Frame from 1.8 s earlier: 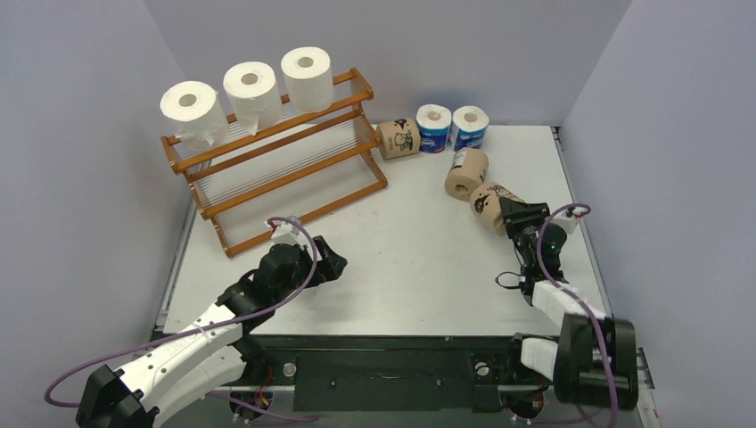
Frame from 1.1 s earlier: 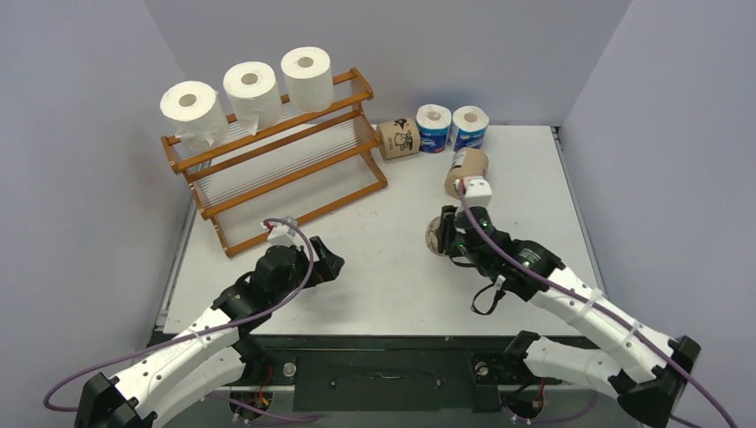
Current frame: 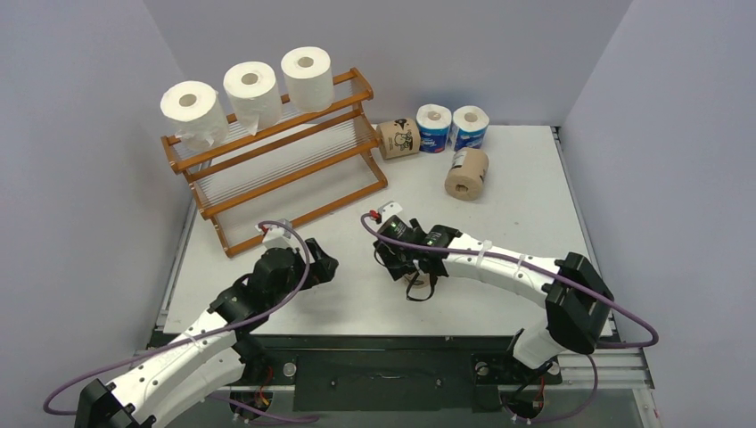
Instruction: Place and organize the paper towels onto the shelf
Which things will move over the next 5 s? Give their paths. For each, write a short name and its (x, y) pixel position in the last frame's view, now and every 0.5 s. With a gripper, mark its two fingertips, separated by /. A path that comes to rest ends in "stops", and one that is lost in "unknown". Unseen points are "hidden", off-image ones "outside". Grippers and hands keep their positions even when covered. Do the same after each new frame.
brown wrapped paper roll: (419, 261) (421, 260) (421, 260) (421, 260) (421, 260) (420, 260) (407, 252) (374, 227) (342, 199) (311, 201) (279, 214)
robot's left gripper: (310, 270)/(338, 263) (308, 266)/(337, 257) (346, 252)/(375, 246) (387, 247)/(418, 247) (393, 252)/(419, 253) (404, 253)/(415, 254) (398, 251)/(404, 251) (346, 219)/(352, 218) (323, 190)/(328, 189) (295, 201)/(300, 198) (259, 219)/(263, 216)
robot's right gripper: (397, 265)/(415, 255) (410, 239)/(439, 232) (456, 241)/(481, 249) (461, 241)/(485, 250) stops

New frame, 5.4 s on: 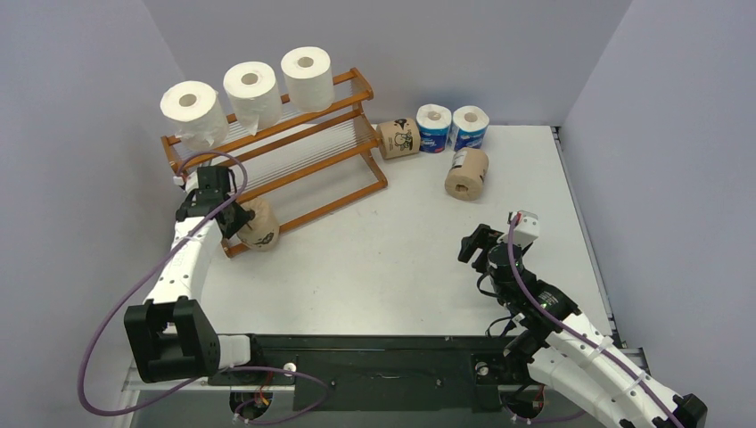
brown wrapped paper roll: (257, 225) (252, 225) (247, 225) (246, 225) (246, 225) (246, 225) (246, 225) (246, 224) (246, 224) (244, 222) (242, 218)
robot's left gripper: (239, 226)/(244, 222) (235, 230)/(238, 226) (230, 229)/(233, 225) (225, 230)/(236, 212) (217, 231)/(235, 203) (241, 250)/(269, 231) (254, 250)/(257, 248) (253, 248)/(253, 248) (252, 247)/(252, 247) (248, 245)/(248, 245) (243, 241)/(243, 241)

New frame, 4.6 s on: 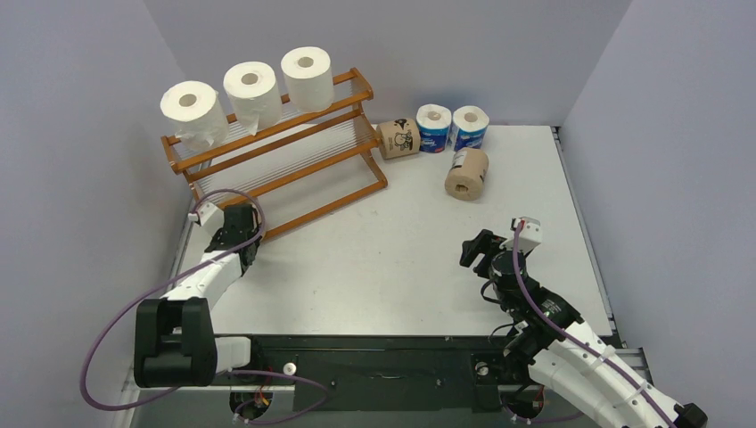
robot's left gripper: (247, 243)/(247, 243) (244, 240)/(244, 240) (243, 237)/(243, 237) (242, 234)/(242, 234) (243, 234)/(245, 231) (251, 245)/(260, 233) (295, 251)/(314, 242) (313, 258)/(334, 252) (318, 265)/(337, 260) stops
robot's right gripper: (466, 242)/(488, 250) (466, 243)/(488, 250) (466, 243)/(488, 250) (466, 243)/(488, 251) (466, 243)/(488, 251) (466, 243)/(488, 251) (470, 230)/(494, 241) (464, 191)/(478, 212) (465, 179)/(468, 204) (460, 167)/(459, 191) (460, 165)/(460, 185)

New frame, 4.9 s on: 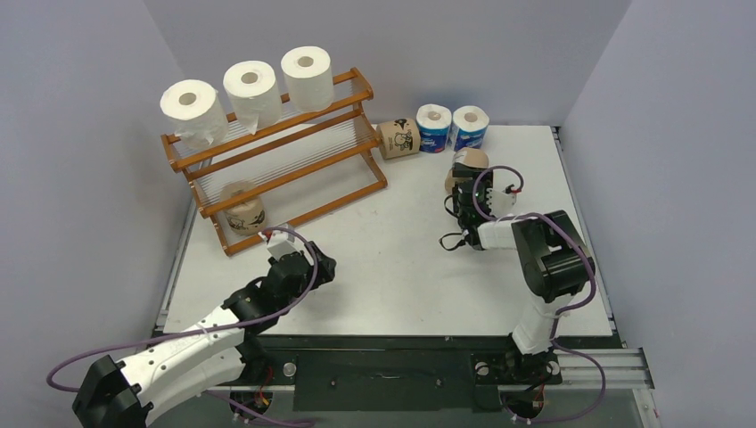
brown wrapped paper roll: (467, 174) (467, 173) (469, 173) (477, 177) (431, 209) (394, 245) (397, 257) stops
robot's left gripper: (315, 269)/(335, 262) (317, 270)/(337, 264) (318, 270)/(338, 264) (317, 267)/(337, 261) (313, 268)/(332, 262) (309, 273)/(328, 265) (306, 277)/(326, 268) (305, 279)/(324, 270) (299, 284)/(318, 275) (293, 286)/(313, 277) (287, 268)/(316, 256)
robot's right gripper: (460, 164)/(459, 186) (465, 166)/(465, 182) (466, 171)/(466, 180) (473, 176)/(476, 183) (428, 217)/(438, 217) (392, 257)/(401, 251) (386, 267)/(402, 252) (407, 237)/(430, 230) (409, 243)/(431, 243) (407, 244)/(424, 245) (407, 251)/(417, 251)

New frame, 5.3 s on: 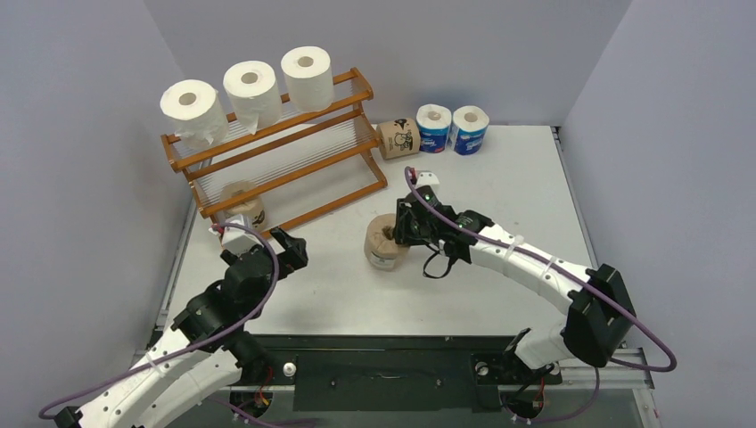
brown wrapped paper roll: (386, 241) (349, 206) (329, 203) (324, 202) (317, 200) (312, 200) (312, 200) (311, 198) (310, 197) (308, 196) (303, 193)
robot's left gripper: (274, 253)/(305, 241) (240, 247)/(271, 231) (239, 248)/(270, 232) (239, 250)/(271, 234) (241, 251)/(272, 235) (242, 252)/(273, 236) stops
robot's right gripper: (396, 232)/(405, 232) (357, 197)/(365, 197) (337, 191)/(345, 192) (331, 190)/(338, 192) (323, 187)/(331, 189) (314, 183)/(326, 186) (312, 186)/(328, 189) (318, 181)/(337, 184) (331, 202)/(352, 201) (321, 199)/(340, 198) (307, 198)/(325, 196)

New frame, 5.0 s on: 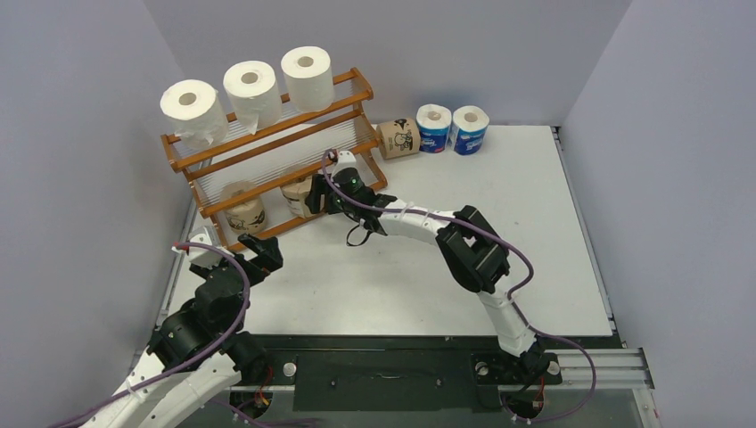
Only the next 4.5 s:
brown wrapped paper roll: (302, 193) (302, 193) (302, 193) (301, 193) (293, 193) (285, 193) stops
robot's right gripper: (306, 199)/(324, 197) (332, 192)/(346, 195) (330, 168)/(336, 172) (325, 175)/(330, 178) (314, 177)/(319, 181) (304, 182)/(309, 186) (315, 195)/(321, 199) (310, 205)/(311, 206) (295, 204)/(295, 205) (292, 207)/(293, 207)

